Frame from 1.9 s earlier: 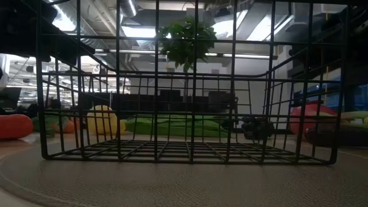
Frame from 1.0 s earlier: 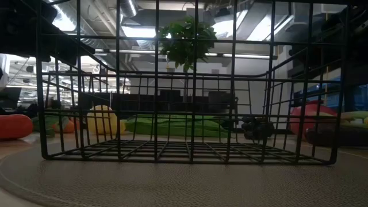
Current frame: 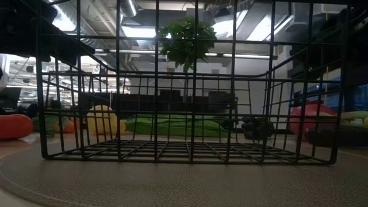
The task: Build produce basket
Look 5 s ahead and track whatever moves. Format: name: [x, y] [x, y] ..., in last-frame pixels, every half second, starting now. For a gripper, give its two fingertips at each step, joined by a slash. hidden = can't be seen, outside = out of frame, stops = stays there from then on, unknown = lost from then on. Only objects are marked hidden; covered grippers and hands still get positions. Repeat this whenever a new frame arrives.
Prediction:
robot's left gripper: [94, 51]/[83, 46] [94, 51]/[83, 46] [94, 51]/[83, 46] [94, 51]/[83, 46] [94, 51]/[83, 46] [94, 50]/[84, 44] [95, 33]/[85, 23] [98, 38]/[95, 29] [98, 38]/[96, 29] [98, 29]/[94, 16] [94, 10]/[92, 0]
robot's right gripper: [285, 50]/[280, 56] [282, 54]/[278, 61] [279, 57]/[275, 63] [279, 57]/[275, 63] [279, 57]/[275, 62] [279, 57]/[275, 62] [273, 60]/[271, 63] [271, 60]/[271, 62] [271, 59]/[271, 61] [276, 35]/[276, 38] [289, 23]/[292, 26]

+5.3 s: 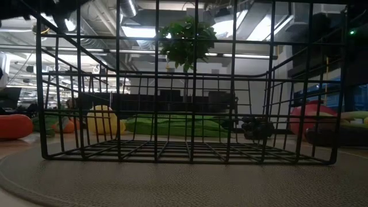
robot's left gripper: outside outside [93, 2]/outside outside outside outside [109, 12]/outside [84, 57]/[92, 52] [70, 83]/[79, 85] [57, 95]/[67, 101] [50, 101]/[59, 109]
robot's right gripper: [291, 47]/[295, 50] [284, 51]/[287, 54] [283, 42]/[285, 46] [276, 36]/[275, 43] [280, 25]/[277, 33] outside [289, 13]/[285, 22] [278, 57]/[280, 61] [269, 60]/[272, 64] stops

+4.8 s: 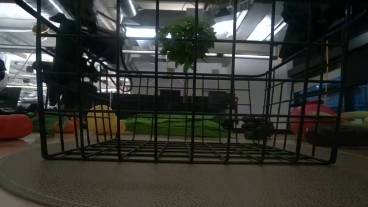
orange tangerine cluster with leaves: [67, 125] [67, 125] [67, 124] [85, 105] [130, 56] [162, 20] [146, 51] [131, 127] stops
robot's left gripper: [49, 100]/[59, 108] [52, 102]/[61, 110] [57, 105]/[60, 108] [62, 104]/[62, 104] [117, 54]/[117, 54] outside outside [145, 9]/[144, 6] [75, 36]/[73, 32] [22, 72]/[24, 72] outside/[3, 119]

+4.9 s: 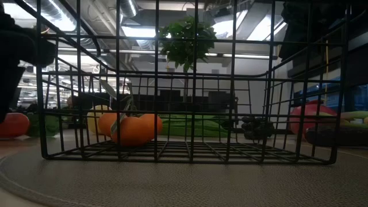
carrot with green leaves: [14, 125] [3, 122] [2, 122] [2, 122] [6, 124] stops
black wire basket: [189, 86] [189, 86] [189, 86] [189, 86] [189, 86] [189, 86] [190, 86] [192, 86] [195, 86] [200, 86] [200, 86]
robot's left gripper: outside/[3, 119] outside outside outside outside outside outside outside outside outside outside

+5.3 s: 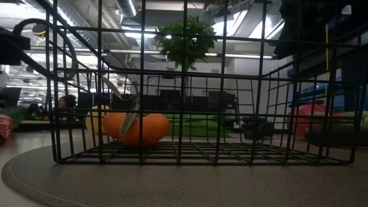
dark green cucumber: hidden hidden hidden hidden hidden [174, 46] [214, 132] [214, 132] [211, 132] [206, 132] [206, 132]
black wire basket: [200, 86] [200, 86] [200, 86] [200, 86] [200, 86] [200, 86] [200, 86] [200, 86] [196, 86] [190, 87] [190, 87]
robot's left gripper: outside outside outside [17, 18]/[17, 18] outside outside outside [135, 55]/[134, 54] [118, 69]/[117, 69] [140, 44]/[140, 44] [73, 30]/[72, 29]

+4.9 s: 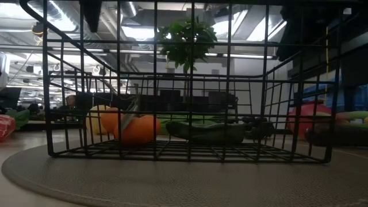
carrot with green leaves: [5, 126] [5, 126] [5, 126] [19, 126] [33, 126] [36, 126] [36, 126] [34, 126] [32, 125] [38, 108] [84, 52]
robot's left gripper: [94, 31]/[94, 31] [22, 62]/[22, 63] outside [57, 108]/[58, 111] [61, 67]/[61, 68] [66, 75]/[65, 74] [65, 85]/[62, 86] [52, 115]/[49, 116] [38, 135]/[34, 137] [52, 115]/[52, 116] [124, 40]/[125, 38]
robot's right gripper: [267, 59]/[269, 62] [266, 63]/[268, 66] [263, 61]/[265, 64] [263, 60]/[265, 64] [263, 60]/[265, 64] [259, 56]/[261, 59] [260, 56]/[262, 60] stops

